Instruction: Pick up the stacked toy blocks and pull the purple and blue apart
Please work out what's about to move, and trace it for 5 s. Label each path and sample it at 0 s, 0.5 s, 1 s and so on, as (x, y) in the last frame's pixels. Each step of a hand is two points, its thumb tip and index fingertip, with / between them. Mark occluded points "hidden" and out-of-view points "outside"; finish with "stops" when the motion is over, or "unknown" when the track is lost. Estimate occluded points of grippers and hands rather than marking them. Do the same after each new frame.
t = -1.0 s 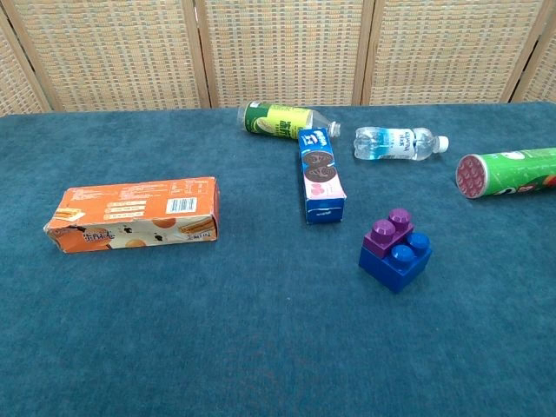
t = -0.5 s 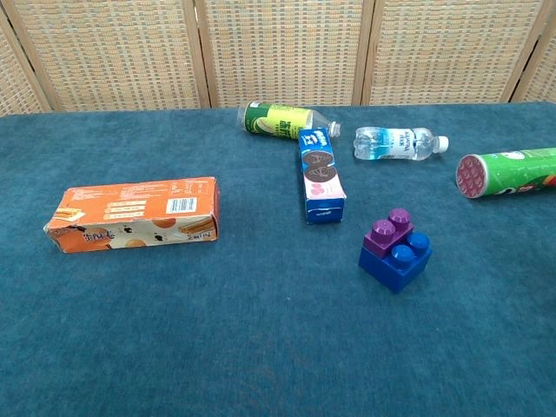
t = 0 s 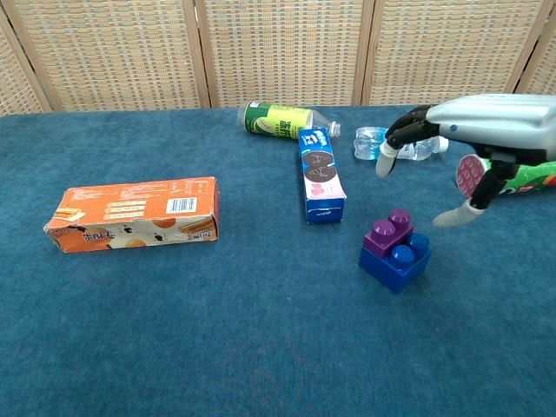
blue toy block: (395, 260) (395, 260) (395, 260) (402, 265) (379, 235) (318, 152) (267, 111) (238, 108) (228, 112) (224, 117) (173, 123)
purple toy block: (388, 233) (388, 233) (388, 233) (396, 236) (377, 208) (328, 121) (288, 84) (263, 85) (252, 88) (250, 89) (276, 76)
left robot hand: outside outside outside outside outside (25, 145)/(50, 34) (102, 134)/(123, 35) (181, 128)/(200, 57) (206, 129)/(219, 79) (208, 134)/(216, 88) (156, 138)/(166, 91)
right robot hand: (435, 222)/(381, 175) (404, 240)/(360, 207) (396, 243)/(361, 223) (407, 245)/(384, 229) (387, 217)/(369, 196) (334, 132)/(330, 106) (289, 92)/(296, 70) (262, 90)/(273, 72) (250, 93)/(262, 76) (250, 92)/(261, 77) (276, 78)/(287, 64)

